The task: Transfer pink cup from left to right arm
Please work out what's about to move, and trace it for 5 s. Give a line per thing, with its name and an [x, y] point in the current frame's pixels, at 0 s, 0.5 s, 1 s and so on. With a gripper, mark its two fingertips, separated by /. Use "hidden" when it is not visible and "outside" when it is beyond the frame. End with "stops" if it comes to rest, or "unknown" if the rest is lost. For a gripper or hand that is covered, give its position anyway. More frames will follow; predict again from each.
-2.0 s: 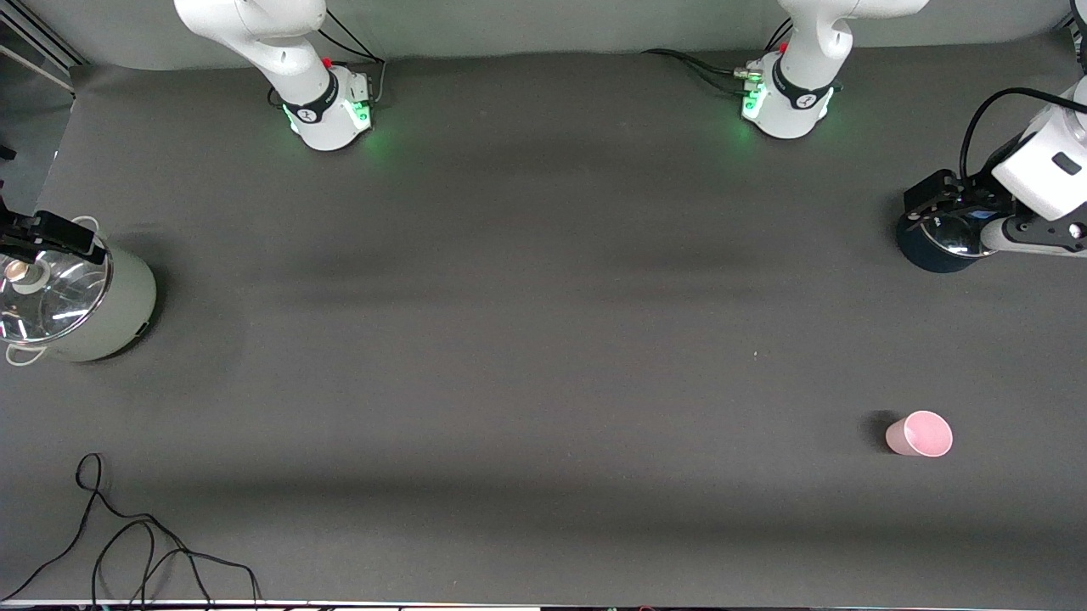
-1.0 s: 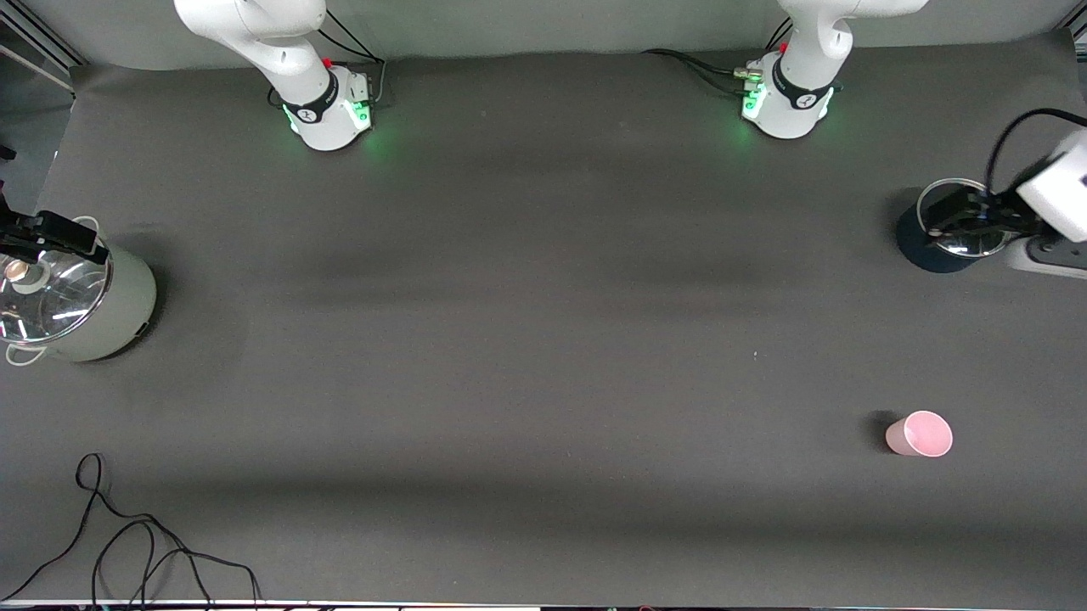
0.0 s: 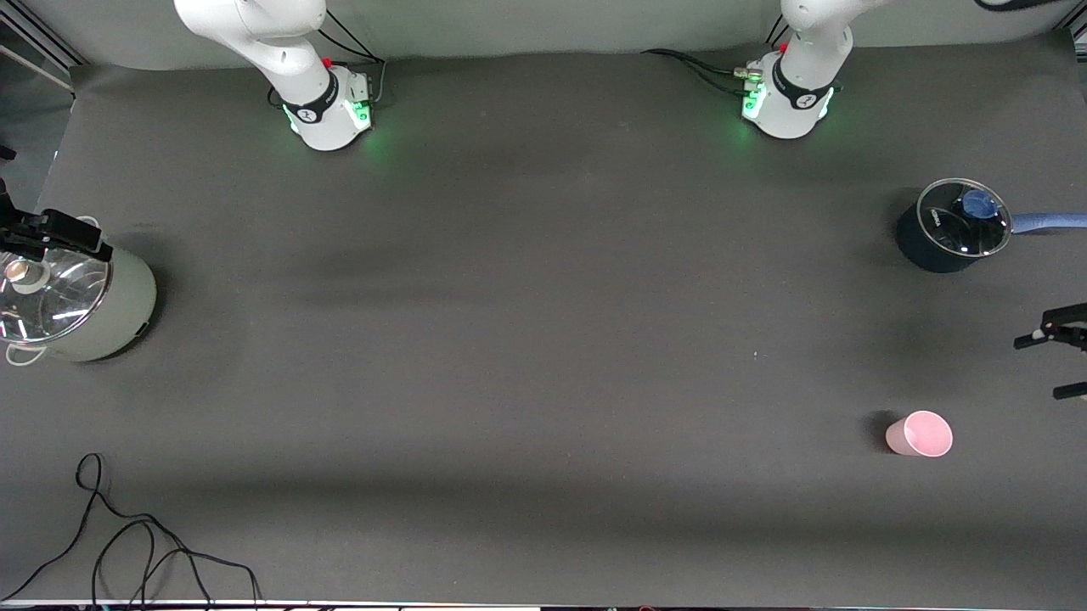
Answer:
pink cup: [919, 434] [919, 434] [919, 434] [919, 434] [919, 434] [919, 434] [919, 435] [919, 436] [920, 440] [891, 446] [855, 449]
robot's left gripper: [1016, 346]/[1052, 392] [962, 382]/[988, 430] [940, 399]/[966, 446] [929, 409]/[958, 455] [914, 414]/[942, 458] [905, 414]/[932, 458] [892, 418]/[918, 463] [889, 427]/[907, 458] [891, 431]/[910, 462] [892, 442]/[909, 478] [819, 432]/[838, 472]

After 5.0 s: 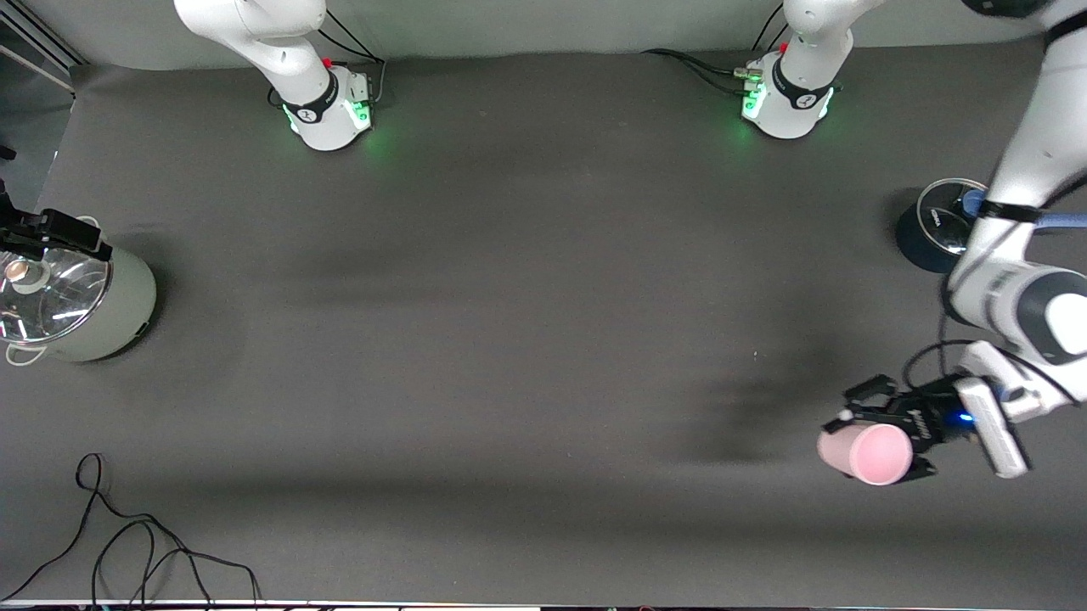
pink cup: [864, 451] [725, 411] [580, 329] [513, 296] [511, 300] stops
robot's left gripper: [828, 433]/[846, 472] [688, 403]/[717, 439] [551, 330]/[584, 362] [488, 298]/[520, 330] stops
robot's right gripper: [44, 254]/[106, 255] [44, 254]/[106, 255] [47, 251]/[108, 251] [87, 233]/[150, 230] [214, 206]/[275, 199] [316, 208]/[376, 205] [414, 253]/[472, 258] [437, 290]/[497, 291] [444, 309]/[506, 304] [455, 318]/[514, 314] [482, 320]/[498, 319]

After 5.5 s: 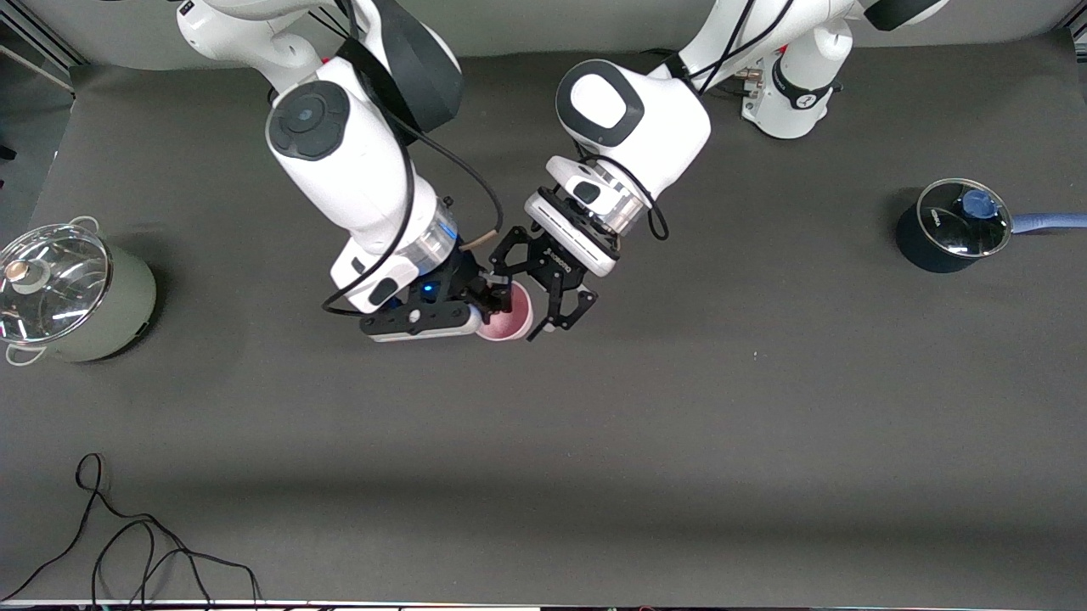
pink cup: [501, 309] [446, 302] [255, 312] [241, 348] [260, 359] [278, 364] [292, 368] stops
robot's left gripper: [486, 301]/[524, 336] [489, 299]/[537, 342] [603, 386]/[661, 418] [727, 445]/[789, 465] [821, 459]/[875, 486] [872, 449]/[918, 482] [901, 427]/[932, 463] [936, 356]/[974, 381] [993, 275]/[1048, 280] [947, 242]/[1019, 245] [935, 245]/[1009, 247]
robot's right gripper: [485, 320]/[492, 320] [442, 316]/[449, 315] [225, 320]/[232, 318] [225, 355]/[231, 355] [262, 360]/[267, 360] [276, 373]/[280, 373] [269, 367]/[296, 366] [213, 336]/[259, 331] [104, 302]/[156, 296] [42, 273]/[98, 274] [47, 265]/[103, 267]

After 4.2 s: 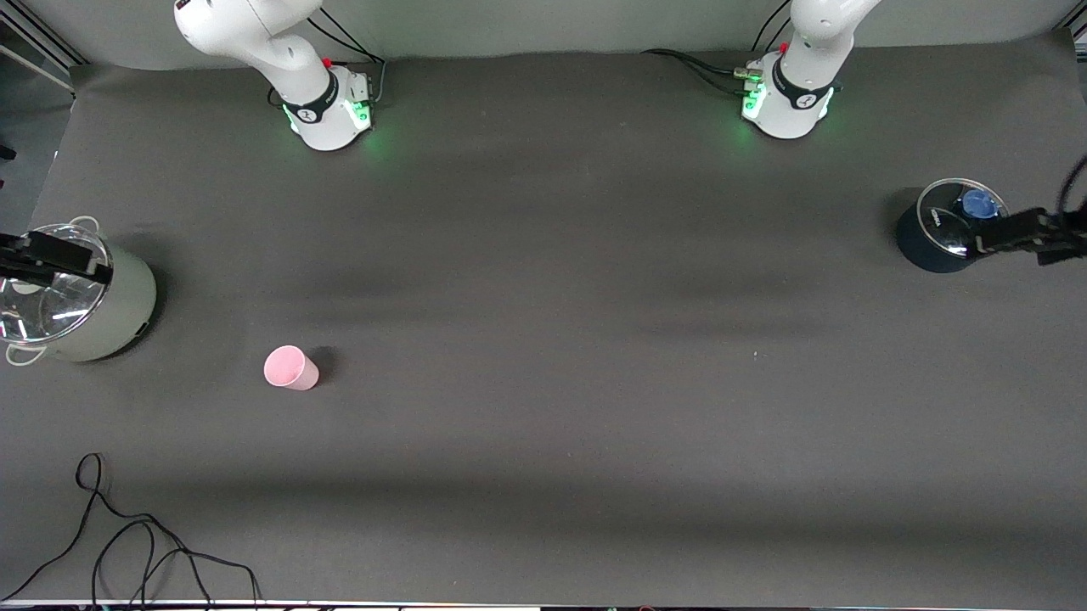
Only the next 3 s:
robot's left gripper: [966, 251]/[1034, 256] [943, 247]/[1016, 249] [933, 239]/[1008, 240] [930, 238]/[1005, 241] [924, 237]/[999, 242] [918, 239]/[992, 245] [917, 240]/[991, 246]
robot's right gripper: [53, 279]/[106, 277] [47, 265]/[103, 267] [43, 266]/[101, 268] [39, 259]/[101, 258] [61, 251]/[122, 249] [72, 253]/[134, 250] [71, 253]/[133, 250]

